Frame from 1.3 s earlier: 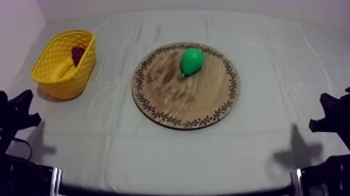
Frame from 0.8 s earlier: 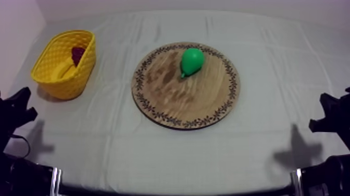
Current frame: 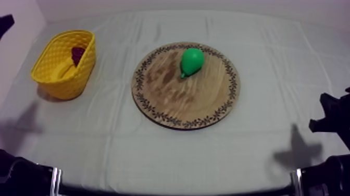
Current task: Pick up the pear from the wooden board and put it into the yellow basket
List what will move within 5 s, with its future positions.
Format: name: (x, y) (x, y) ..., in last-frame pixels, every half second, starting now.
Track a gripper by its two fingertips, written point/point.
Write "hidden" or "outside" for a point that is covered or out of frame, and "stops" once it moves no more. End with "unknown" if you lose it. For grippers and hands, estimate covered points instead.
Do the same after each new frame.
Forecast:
green pear: (192, 61) (192, 61) (192, 61) (192, 61) (192, 61) (192, 61) (192, 61) (191, 63) (152, 36) (104, 12) (58, 33)
robot's left gripper: (14, 25)/(14, 25) outside outside (176, 20)/(176, 20) (186, 35)/(194, 39) (173, 41)/(205, 54) (175, 54)/(204, 67) (182, 57)/(202, 67) (163, 28)/(184, 36) (97, 12)/(118, 16) (50, 32)/(70, 34)

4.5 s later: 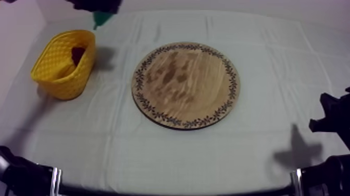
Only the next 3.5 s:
green pear: (104, 12) (58, 33) (57, 58) (66, 72) stops
robot's left gripper: (97, 12)/(118, 16) (50, 32)/(70, 34) (51, 58)/(70, 59) (40, 51)/(68, 48) (37, 33)/(40, 32) (20, 49)/(20, 49) (29, 86)/(29, 86) (30, 92)/(30, 92)

